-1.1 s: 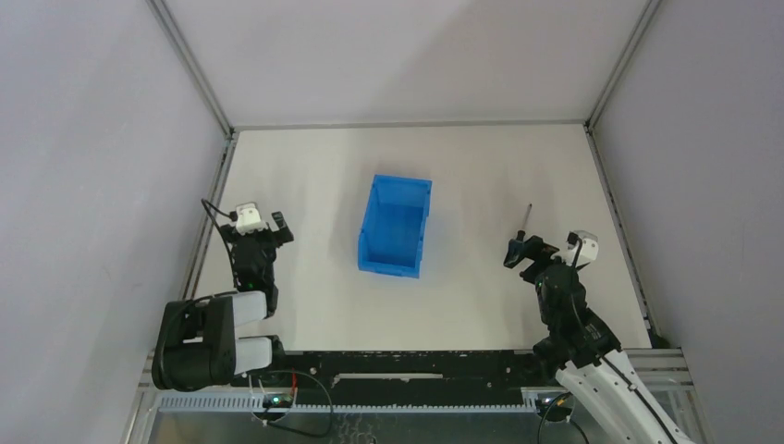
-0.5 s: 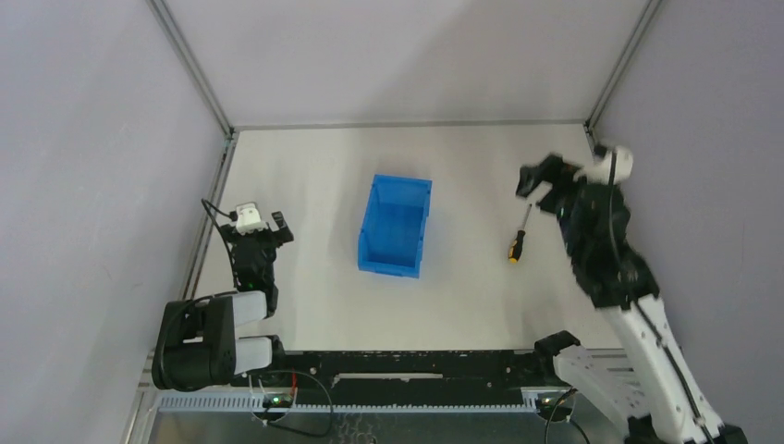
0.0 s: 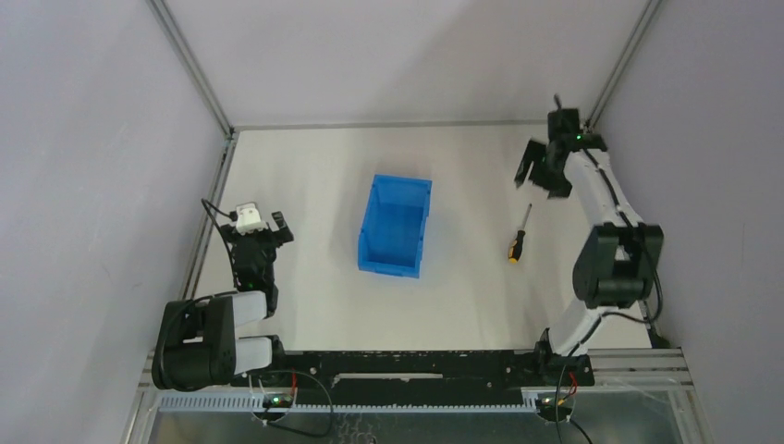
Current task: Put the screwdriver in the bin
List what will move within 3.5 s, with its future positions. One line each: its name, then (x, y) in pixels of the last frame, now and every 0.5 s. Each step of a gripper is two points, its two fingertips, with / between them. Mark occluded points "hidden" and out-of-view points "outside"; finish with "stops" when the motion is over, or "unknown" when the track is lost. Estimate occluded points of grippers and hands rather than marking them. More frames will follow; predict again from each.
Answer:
black and yellow screwdriver: (521, 237) (527, 225) (538, 206) (476, 206) (393, 213) (396, 239) stops
right gripper: (517, 185)/(549, 196) (518, 220)/(538, 227) (533, 206)/(542, 208) (472, 205)/(479, 205) (389, 210)/(396, 209) (391, 238)/(401, 235) (393, 230)/(415, 227) (429, 199)/(454, 199)

